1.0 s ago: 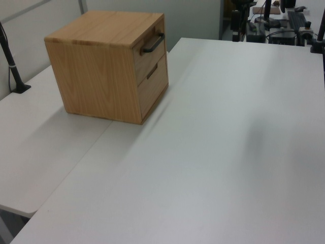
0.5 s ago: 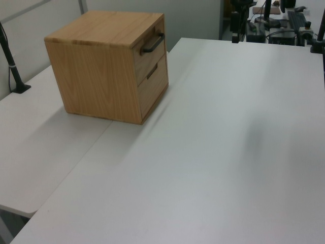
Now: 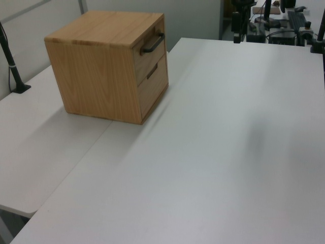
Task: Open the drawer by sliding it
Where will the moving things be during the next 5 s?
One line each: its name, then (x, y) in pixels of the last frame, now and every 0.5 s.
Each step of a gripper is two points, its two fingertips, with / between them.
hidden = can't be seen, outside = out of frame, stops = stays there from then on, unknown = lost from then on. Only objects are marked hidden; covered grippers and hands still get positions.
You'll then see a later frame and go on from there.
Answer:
wooden drawer with black handle: (117, 49) (117, 49) (117, 49) (117, 49) (117, 49) (117, 49) (117, 49) (117, 49) (124, 50) (138, 51) (155, 52)
gripper: (244, 35)/(237, 43) (244, 34)/(227, 40) (223, 36)/(200, 32) (194, 42)/(174, 29) (170, 43)/(156, 27) (162, 48)/(154, 38) (158, 47)/(155, 43) (157, 47)/(154, 43) (161, 47)/(158, 44) (183, 49)/(180, 46) (204, 53)/(199, 48)

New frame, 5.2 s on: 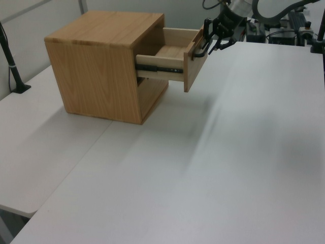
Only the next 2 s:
gripper: (209, 54)/(203, 49) (224, 49)/(206, 36) (244, 33)/(219, 27) (251, 34)/(231, 37) (258, 34)/(253, 48)

